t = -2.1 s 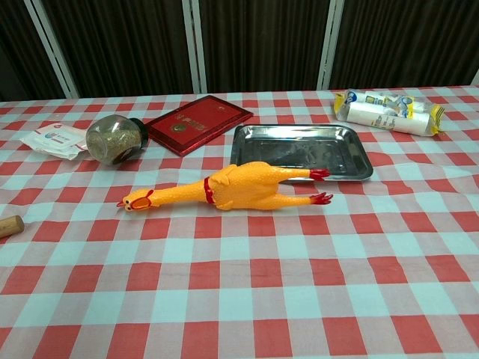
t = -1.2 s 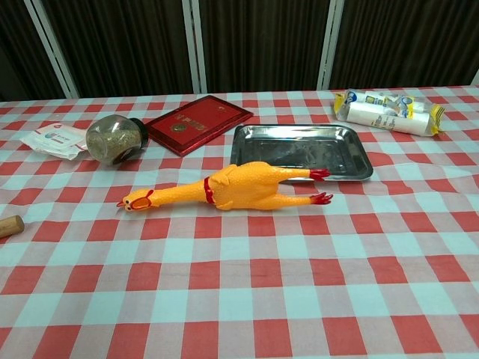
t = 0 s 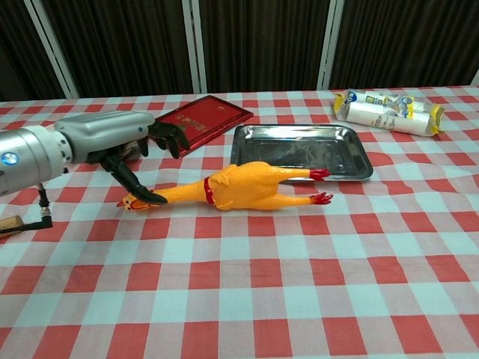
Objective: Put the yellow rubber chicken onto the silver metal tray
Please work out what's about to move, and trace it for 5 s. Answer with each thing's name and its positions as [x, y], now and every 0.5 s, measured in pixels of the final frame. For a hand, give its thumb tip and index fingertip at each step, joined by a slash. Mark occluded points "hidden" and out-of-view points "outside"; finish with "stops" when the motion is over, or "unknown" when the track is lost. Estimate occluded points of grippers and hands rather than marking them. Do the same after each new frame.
yellow rubber chicken: [233, 189] [233, 189] [233, 189] [237, 185] [249, 172] [270, 116] [309, 100] [354, 123] [369, 123] [375, 125] [376, 121]
left robot hand: [165, 201]/[187, 147] [189, 207]/[203, 160] [203, 205]/[207, 172] [204, 196]/[205, 173] [214, 174]/[216, 151] [224, 116]/[231, 87] [261, 97]/[271, 61] [308, 117]/[320, 80] [321, 118]/[331, 83] [328, 122]/[337, 87] [331, 122]/[337, 89]
right robot hand: outside outside outside outside outside outside [460, 98]/[427, 49] [443, 138]/[386, 67] [416, 151]/[372, 85] [407, 147]/[380, 90] [405, 138]/[396, 93]

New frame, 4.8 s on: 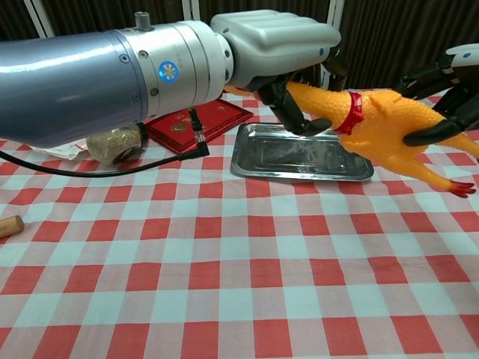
yellow rubber chicken: [375, 123] [377, 118] [379, 121] [382, 128] [382, 122] [381, 121] [380, 125] [376, 125] [386, 130] [383, 124] [382, 119]
left robot hand: [330, 123]/[337, 90] [331, 120]/[339, 86] [328, 116]/[334, 85] [330, 123]/[335, 93] [331, 126]/[334, 96] [330, 120]/[333, 92] [328, 118]/[331, 90] [324, 114]/[329, 87] [335, 123]/[337, 94] [335, 123]/[337, 94] [334, 119]/[335, 89]
right robot hand: [404, 140]/[394, 94] [408, 134]/[401, 91] [420, 157]/[393, 95] [422, 154]/[394, 103] [417, 136]/[399, 95] [426, 141]/[404, 100] [434, 153]/[392, 101] [448, 184]/[395, 107] [431, 167]/[383, 102] [424, 150]/[398, 96] [431, 157]/[396, 89]

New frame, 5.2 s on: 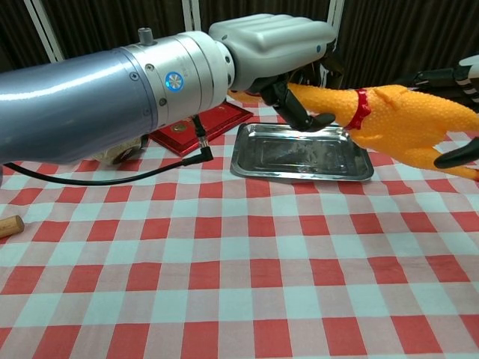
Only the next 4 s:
yellow rubber chicken: [382, 117] [368, 108] [310, 94] [291, 106] [299, 126] [295, 143] stops
left robot hand: [334, 117]/[335, 86] [317, 108]/[319, 79] [269, 100]/[264, 72] [260, 113]/[251, 91] [274, 131]/[266, 106] [271, 143]/[267, 87] [228, 114]/[231, 52] [103, 86]/[116, 19] outside
right robot hand: [436, 163]/[392, 87] [470, 147]/[411, 78] [478, 103]/[459, 56] [478, 97]/[467, 55] outside outside outside outside outside

